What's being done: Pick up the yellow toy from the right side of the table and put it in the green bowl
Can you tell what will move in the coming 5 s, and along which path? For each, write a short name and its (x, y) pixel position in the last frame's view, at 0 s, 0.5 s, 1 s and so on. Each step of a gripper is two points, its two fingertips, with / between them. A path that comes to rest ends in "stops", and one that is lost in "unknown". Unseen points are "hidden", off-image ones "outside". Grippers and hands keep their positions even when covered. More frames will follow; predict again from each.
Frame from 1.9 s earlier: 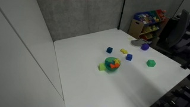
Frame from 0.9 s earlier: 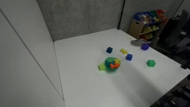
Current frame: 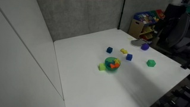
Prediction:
gripper: (164, 34)/(155, 37) (155, 35)/(147, 37) (147, 35)/(139, 37) (139, 38)/(132, 40) (135, 40)/(128, 42) (135, 41)/(129, 43) (135, 45)/(129, 47) (133, 49)/(127, 51) (130, 50)/(124, 52) (128, 52)/(122, 54) (126, 52)/(122, 53)

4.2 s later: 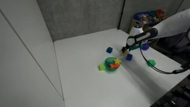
yellow rounded toy: (124, 51) (123, 50) (121, 49) (119, 48) (116, 45) (115, 46) (115, 50) (114, 55) (115, 59) (115, 62) (114, 63)
gripper: (129, 51)/(123, 53) (127, 52)/(122, 54) (125, 51)/(123, 52) (122, 49)/(120, 50) (119, 46)/(116, 47) (118, 48)/(116, 48) (119, 52)/(117, 53) (118, 57)/(116, 58) (119, 60)/(118, 61) (121, 61)/(119, 63) (122, 59)/(118, 62)

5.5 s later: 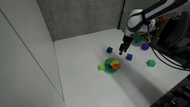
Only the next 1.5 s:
gripper: (125, 52)/(121, 55) (136, 47)/(130, 49) (151, 40)/(143, 43) (166, 32)/(157, 35)

